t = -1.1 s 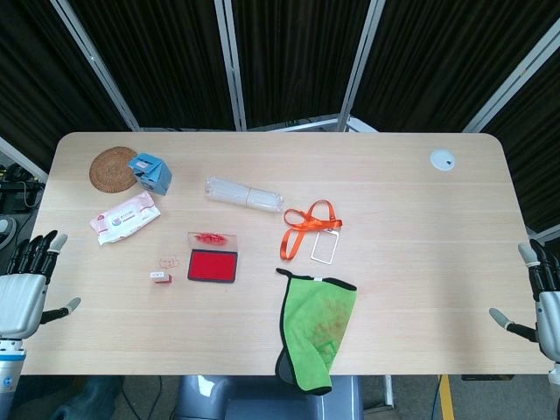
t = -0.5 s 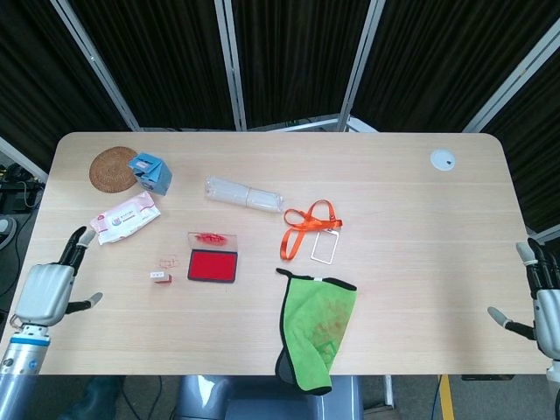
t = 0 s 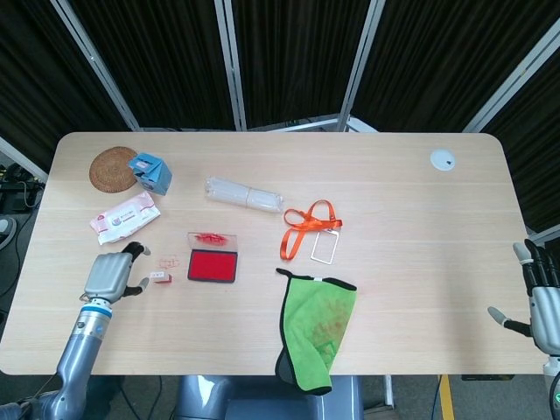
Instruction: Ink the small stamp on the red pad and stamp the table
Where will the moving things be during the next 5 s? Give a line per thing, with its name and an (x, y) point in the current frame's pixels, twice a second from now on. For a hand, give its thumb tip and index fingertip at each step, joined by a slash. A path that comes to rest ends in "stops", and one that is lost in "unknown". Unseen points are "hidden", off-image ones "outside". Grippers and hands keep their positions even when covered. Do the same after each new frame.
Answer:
small white and red stamp: (161, 277) (161, 277) (161, 277) (161, 277) (161, 277) (165, 275) (185, 269) (203, 267) (208, 268) (212, 269) (207, 266)
left robot hand: (147, 279)/(150, 253) (162, 277)/(163, 260) (162, 279)/(163, 265) (161, 279)/(160, 270) (161, 280)/(160, 270) (165, 278)/(163, 268) (185, 272)/(183, 263) (203, 270)/(202, 261) (209, 270)/(208, 261) stops
right robot hand: (488, 308)/(515, 244) (490, 307)/(517, 243) (490, 307)/(517, 243) (490, 307)/(517, 242) (491, 306)/(519, 242) (492, 305)/(521, 242) (494, 304)/(524, 240) (497, 303)/(528, 238) stops

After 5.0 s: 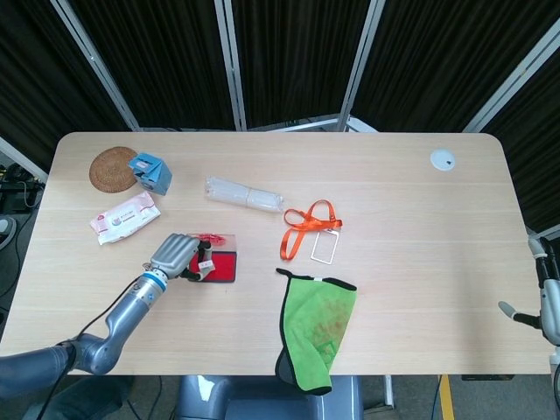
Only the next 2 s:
small white and red stamp: (207, 266) (174, 265) (171, 270) stops
left robot hand: (209, 269)/(207, 260) (175, 267)/(174, 258) (171, 273)/(170, 263) (163, 272)/(163, 256) (150, 268)/(151, 241)

